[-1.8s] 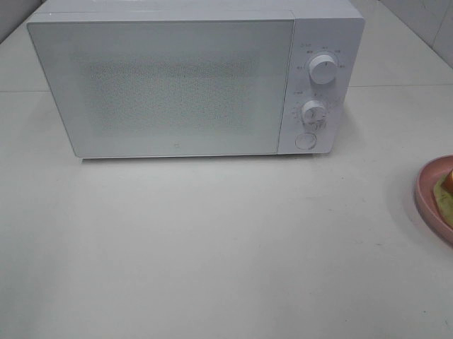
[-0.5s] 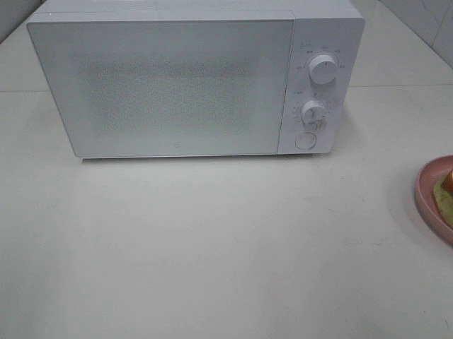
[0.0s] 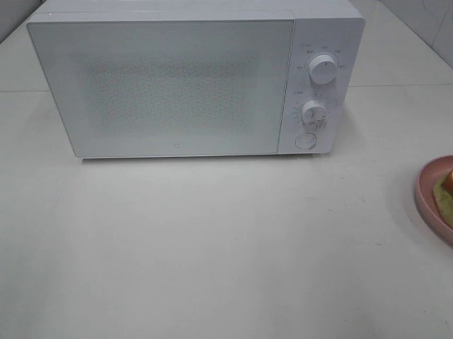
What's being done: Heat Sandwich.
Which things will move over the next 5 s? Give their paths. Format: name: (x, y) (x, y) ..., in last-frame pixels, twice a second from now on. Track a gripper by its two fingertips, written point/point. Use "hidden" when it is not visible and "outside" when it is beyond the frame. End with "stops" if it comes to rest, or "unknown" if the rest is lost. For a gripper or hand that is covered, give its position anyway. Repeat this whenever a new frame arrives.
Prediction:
black robot gripper: outside (444, 115)/(444, 103) (417, 107)/(418, 95) (387, 110)/(389, 98) (369, 127)/(372, 115) (351, 145)/(356, 132) (333, 163)/(340, 149) (344, 157)/(345, 148) (352, 170)/(352, 162) (349, 180)/(349, 172) (332, 177)/(332, 170)

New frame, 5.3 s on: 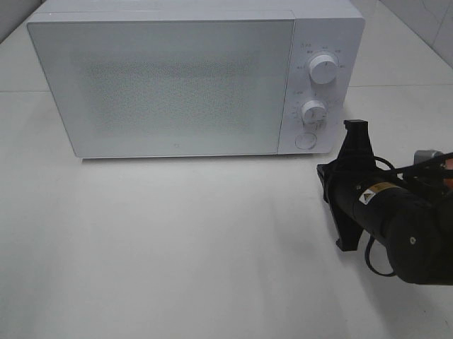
white microwave door: (168, 88) (168, 88) (168, 88) (168, 92) (157, 115) (116, 152) (101, 160) stops
black robot gripper: (321, 174)/(320, 167) (311, 152)/(310, 147) (307, 143)/(307, 138) (304, 143)/(304, 138) (302, 142)/(302, 138) (302, 142)/(302, 138) (301, 142)/(301, 138) (301, 143)/(301, 138) (309, 154)/(309, 149) (315, 172)/(326, 157) (338, 230)/(365, 220)

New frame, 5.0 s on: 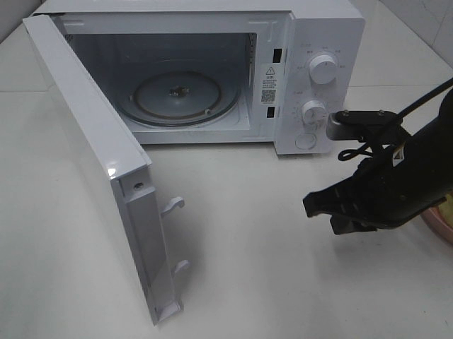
black robot gripper: (338, 230)/(365, 220) (370, 233)/(397, 216) (402, 236)/(429, 213) (406, 233)/(434, 209) (402, 228)/(432, 206) (404, 236)/(433, 212) (426, 226)/(435, 215) (427, 226)/(435, 217) (435, 220)/(441, 212) (443, 220)/(447, 211) (450, 220)/(452, 210)

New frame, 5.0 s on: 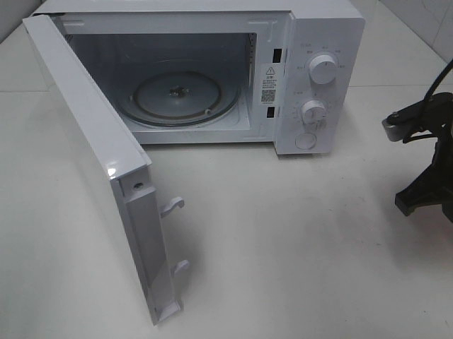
pink plate with sandwich: hidden hidden hidden (434, 216) (405, 227) (368, 225) (328, 212) (288, 193) (267, 181) (251, 162) (234, 142)
black robot gripper: (450, 220)/(452, 210) (442, 233)/(448, 223) (428, 246)/(435, 235) (407, 260)/(414, 248) (383, 270)/(388, 257) (360, 269)/(364, 256) (340, 255)/(342, 242) (319, 231)/(322, 219) (310, 212)/(313, 201) (300, 188)/(303, 177) (285, 164)/(288, 153)

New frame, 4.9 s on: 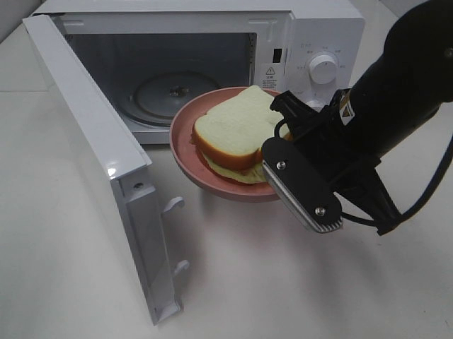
pink plate with sandwich: (240, 143) (207, 131) (181, 115) (174, 110) (175, 104) (176, 98) (176, 95) (180, 92) stops
black robot gripper: (292, 165)/(294, 155) (257, 150)/(259, 141) (229, 132)/(232, 122) (217, 126)/(220, 117) (211, 122)/(213, 113) (204, 117)/(206, 109) (199, 115)/(201, 108) (198, 113)/(201, 105) (198, 117)/(201, 105) (196, 124)/(201, 96) (207, 134)/(210, 96)

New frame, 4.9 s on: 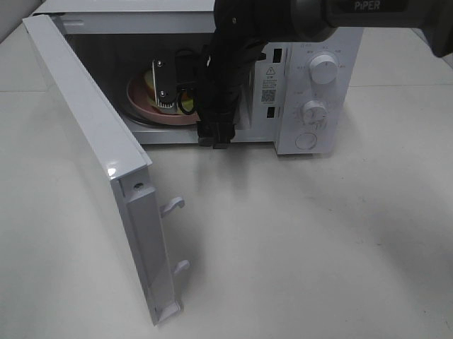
black robot gripper: (204, 130)/(207, 95) (220, 150)/(220, 101) (240, 162)/(241, 110) (260, 175)/(263, 119) (282, 192)/(290, 133) (306, 206)/(324, 144) (348, 216)/(384, 160) (415, 252)/(452, 198) outside outside outside

